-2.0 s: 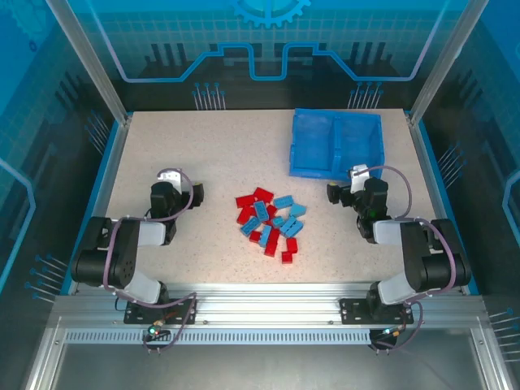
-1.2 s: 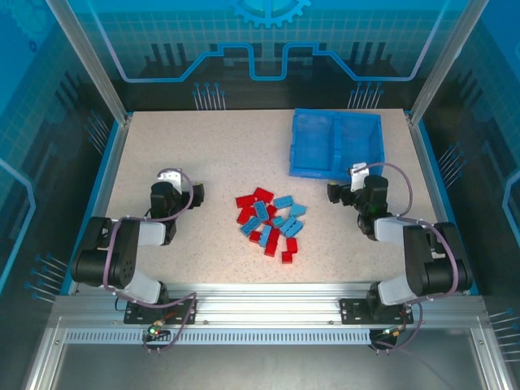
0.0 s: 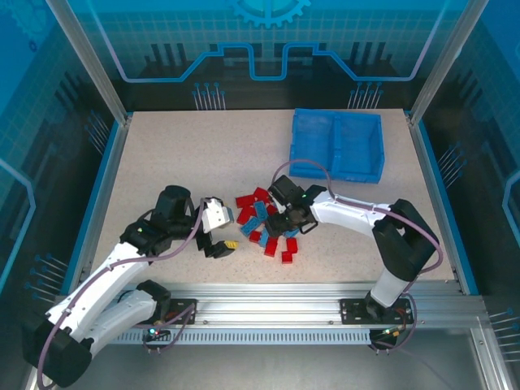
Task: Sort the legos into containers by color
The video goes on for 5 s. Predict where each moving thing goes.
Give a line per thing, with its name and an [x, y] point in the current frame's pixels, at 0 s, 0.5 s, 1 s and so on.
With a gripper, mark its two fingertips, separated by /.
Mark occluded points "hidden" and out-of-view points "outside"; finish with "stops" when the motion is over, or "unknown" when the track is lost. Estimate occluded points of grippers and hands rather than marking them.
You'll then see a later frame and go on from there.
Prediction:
red lego brick: [245, 201] [245, 201] [245, 201] [245, 201] [245, 201] [245, 201] [245, 201] [243, 202] [239, 203] [237, 204] [234, 203]
robot's left gripper: [229, 212]/[237, 242] [229, 214]/[236, 245] [227, 207]/[237, 238] [225, 205]/[236, 235] [225, 204]/[236, 235] [220, 174]/[246, 182] [223, 211]/[247, 196] [232, 211]/[253, 200] [225, 214]/[248, 205] [225, 213]/[245, 209] [225, 213]/[240, 211]
robot's right gripper: [273, 229]/[291, 221] [275, 222]/[282, 218] [338, 158]/[347, 159] [352, 157]/[361, 160] [352, 153]/[362, 158] [314, 165]/[334, 167] [295, 192]/[318, 192] [297, 193]/[321, 194] stops

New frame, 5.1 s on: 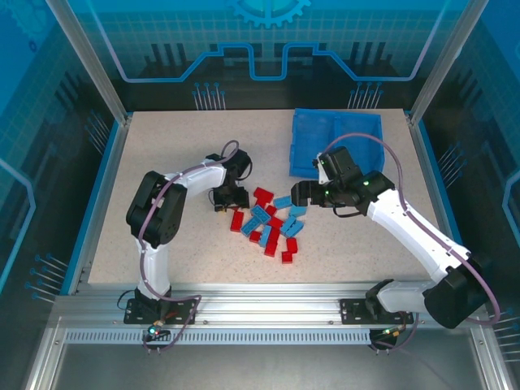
red lego brick: [233, 203] [232, 200] [235, 204] [235, 206] [244, 199] hidden [316, 156] stops
robot's left gripper: [225, 210]/[242, 209] [221, 191]/[247, 192] [223, 205]/[240, 200] [225, 205]/[233, 201] [258, 169]/[267, 168] [310, 129]/[318, 131] [308, 127]/[324, 131] [247, 144]/[264, 155] [215, 218]/[228, 251] [220, 224]/[230, 257] [227, 216]/[239, 248]
robot's right gripper: [296, 196]/[321, 196] [296, 197]/[322, 197] [297, 197]/[323, 197] [298, 197]/[324, 197] [311, 187]/[340, 190] [342, 188]/[373, 197] [341, 189]/[372, 198] [277, 209]/[301, 199] [257, 221]/[273, 209] [260, 220]/[267, 214] [268, 196]/[275, 192]

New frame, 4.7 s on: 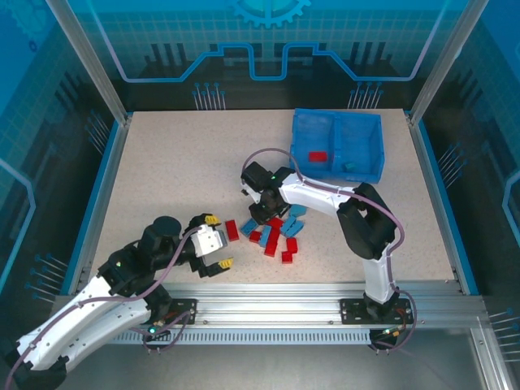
red lego brick: hidden hidden [263, 195] [263, 195] [263, 195] [263, 195] [263, 196] [274, 177] [307, 141] [321, 138] [316, 152]
robot's left gripper: [221, 225]/[231, 258] [235, 205]/[250, 236] [234, 191]/[255, 215] [226, 192]/[254, 200] [237, 196]/[261, 183] [250, 199]/[264, 185] [256, 202]/[264, 194] [260, 184]/[268, 179] [308, 133]/[318, 134] [311, 135]/[328, 139] [295, 123]/[316, 127]
robot's right gripper: [260, 218]/[267, 213] [298, 167]/[306, 165] [351, 152]/[358, 154] [350, 148]/[361, 151] [319, 166]/[340, 169] [296, 201]/[322, 202] [301, 205]/[329, 205] [304, 202]/[332, 203] [320, 195]/[349, 199] [329, 200]/[359, 204] [327, 200]/[357, 205]

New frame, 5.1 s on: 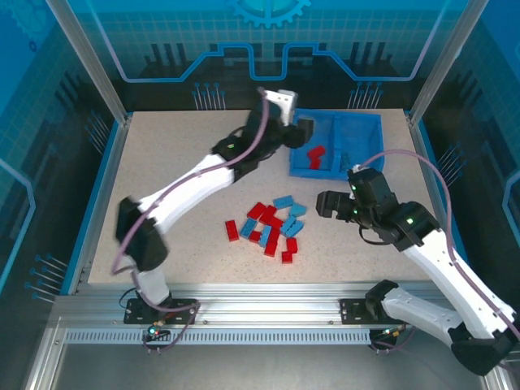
blue sloped lego piece: [297, 210] [297, 210] [297, 210] hidden hidden hidden [362, 155] hidden [362, 155] stops
blue lego brick: [283, 202] [283, 202] [283, 202] [283, 202] [283, 202] [283, 202] [283, 202] [283, 202] [283, 202] hidden [327, 150]
robot's left gripper: [287, 118]/[308, 122] [233, 170]/[254, 201] [236, 211]/[244, 247] [240, 210]/[248, 245] [246, 199]/[258, 233] [240, 190]/[258, 217] [236, 187]/[262, 199] [263, 178]/[287, 190] [274, 190]/[291, 203] [278, 199]/[288, 207] [295, 191]/[301, 195]
robot's right gripper: [323, 200]/[353, 203] [289, 211]/[317, 211] [286, 210]/[308, 210] [294, 208]/[308, 209] [333, 165]/[348, 168] [356, 140]/[368, 144] [353, 139]/[368, 144] [343, 156]/[365, 163] [330, 190]/[356, 195] stops

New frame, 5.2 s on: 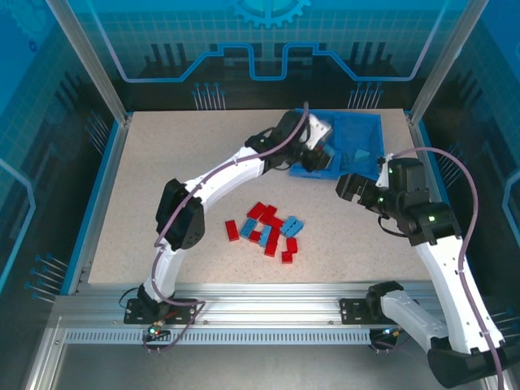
red lego brick: [232, 230] [232, 230] [232, 230] [232, 230] [232, 230] [232, 230] hidden hidden hidden [242, 188] hidden
blue lego brick: [327, 150] [349, 141] [354, 161] [354, 159] hidden [354, 159] stops
robot's left gripper: [321, 156]/[327, 160] [345, 144]/[351, 147] [346, 133]/[361, 140] [307, 120]/[325, 138] [227, 184]/[243, 219] [190, 210]/[208, 242] [185, 215]/[204, 246] [186, 216]/[204, 247] [193, 224]/[206, 257] [207, 203]/[227, 232] [203, 189]/[231, 207]
robot's right gripper: [342, 184]/[369, 194] [348, 191]/[375, 204] [352, 195]/[380, 208] [338, 195]/[364, 203] [270, 205]/[294, 203] [232, 226]/[249, 208] [233, 241]/[234, 215] [234, 242]/[231, 224] [234, 237]/[233, 223] [261, 169]/[271, 156] [313, 127]/[327, 130]

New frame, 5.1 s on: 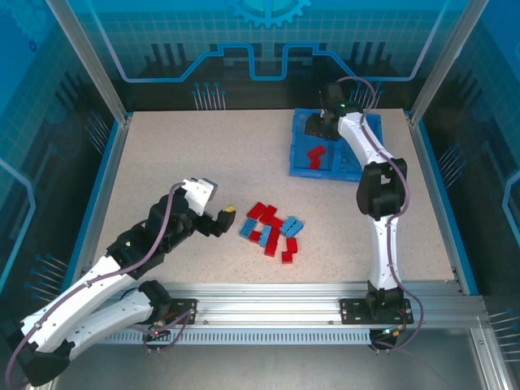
blue lego brick: [248, 227] [248, 227] [248, 227] [247, 228] [246, 225] [245, 213] hidden hidden hidden [362, 154] [362, 154]
robot's left gripper: [202, 190]/[231, 206] [199, 198]/[229, 199] [224, 206]/[250, 205] [240, 223]/[258, 224] [242, 224]/[250, 225] [250, 195]/[259, 195] [342, 144]/[350, 146] [351, 144]/[360, 148] [343, 138]/[356, 143] [260, 136]/[277, 147] [198, 191]/[222, 219]
robot's right gripper: [310, 131]/[325, 134] [306, 128]/[325, 134] [297, 153]/[319, 154] [287, 201]/[307, 201] [281, 209]/[301, 209] [295, 192]/[317, 195] [345, 180]/[368, 193] [357, 194]/[379, 208] [357, 197]/[380, 211] [312, 199]/[336, 203] [262, 207]/[284, 203]

